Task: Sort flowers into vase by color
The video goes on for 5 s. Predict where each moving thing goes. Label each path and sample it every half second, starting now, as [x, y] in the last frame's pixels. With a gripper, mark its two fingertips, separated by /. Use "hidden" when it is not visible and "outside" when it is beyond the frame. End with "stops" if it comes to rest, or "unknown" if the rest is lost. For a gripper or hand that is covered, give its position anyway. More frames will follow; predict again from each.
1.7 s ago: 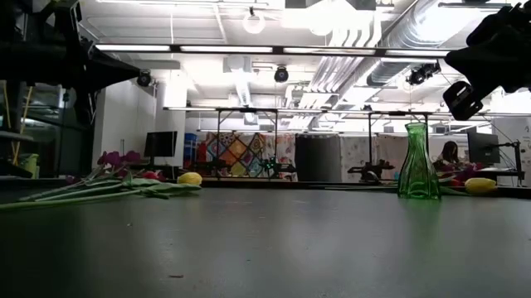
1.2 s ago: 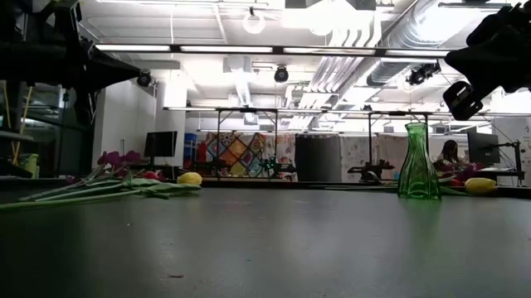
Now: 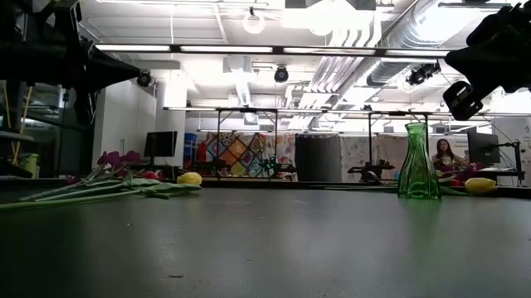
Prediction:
right gripper: [445, 57]/[445, 60] [445, 57]/[445, 60] [445, 57]/[445, 60] [445, 57]/[445, 60] [445, 57]/[445, 60] [445, 57]/[445, 60] [445, 57]/[445, 60] [445, 57]/[445, 60] [445, 57]/[445, 60] [439, 46]/[439, 48] [430, 28]/[431, 31]

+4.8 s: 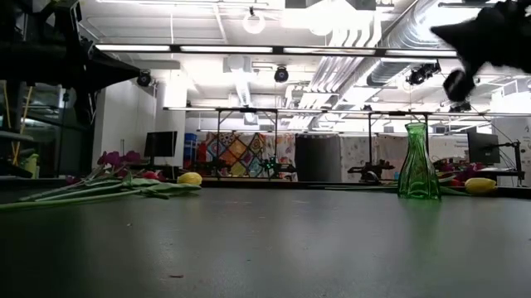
right gripper: [430, 28]/[431, 31] outside outside [345, 79]/[355, 83] [359, 152]/[375, 156] [368, 180]/[381, 181] [373, 184]/[386, 182] [379, 179]/[392, 175] [398, 175]/[412, 176] [424, 180]/[440, 183] [430, 184]/[436, 185]

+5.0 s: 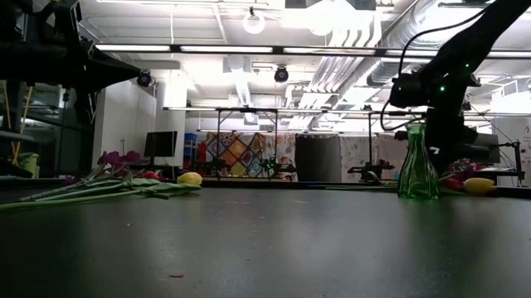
yellow tulip: [425, 188] [423, 188] [409, 181] [383, 119] [393, 80] [413, 51] [401, 63] [402, 69] [400, 93] [404, 95] [404, 95]
right gripper: [430, 184]/[436, 185] [434, 189]/[438, 190] [426, 176]/[429, 176] [387, 115]/[389, 116] [392, 72]/[394, 74] [409, 36]/[411, 39] [395, 44]/[398, 47] [396, 50]/[399, 54] [400, 57]/[410, 66] [397, 34]/[415, 54] [354, 16]/[365, 44]

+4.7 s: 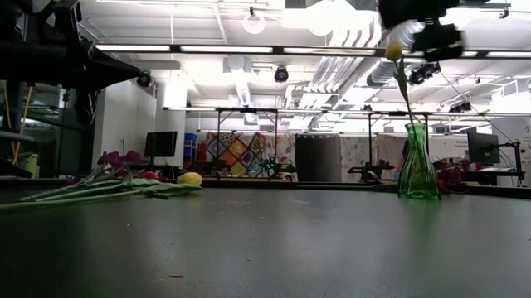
yellow tulip: [131, 192] [131, 192] [131, 192] [131, 192] [133, 192] [134, 192] hidden hidden hidden hidden [385, 37]
left gripper: [140, 71]/[140, 74] [140, 71]/[140, 74] [143, 31]/[144, 37] [154, 106]/[144, 116] [162, 156]/[146, 161] [168, 192]/[149, 189] [217, 106]/[206, 106] [266, 19]/[263, 23] [307, 5]/[305, 10] [345, 9]/[343, 14] [377, 12]/[375, 16]
right gripper: [387, 27]/[410, 50] [333, 9]/[335, 40] [363, 21]/[373, 49] [399, 47]/[410, 63] [404, 53]/[417, 65] [402, 53]/[417, 64] outside outside outside outside outside

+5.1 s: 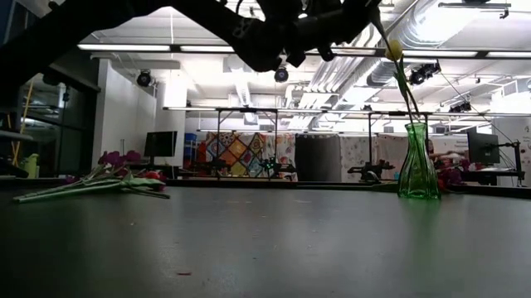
yellow tulip: [384, 36] [390, 58] [397, 78] [395, 84] stops
left gripper: [376, 10]/[374, 14] [386, 27]/[383, 33] [401, 36]/[392, 48] [387, 33]/[374, 48] [326, 26]/[321, 39] [309, 13]/[307, 22] [293, 0]/[293, 4] [258, 0]/[258, 3] outside outside outside

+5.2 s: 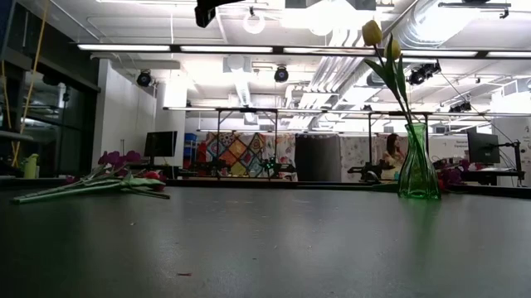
red ribbed glass vase: hidden hidden hidden hidden [516, 152] [516, 152] [513, 152] [507, 151] [500, 149] stops

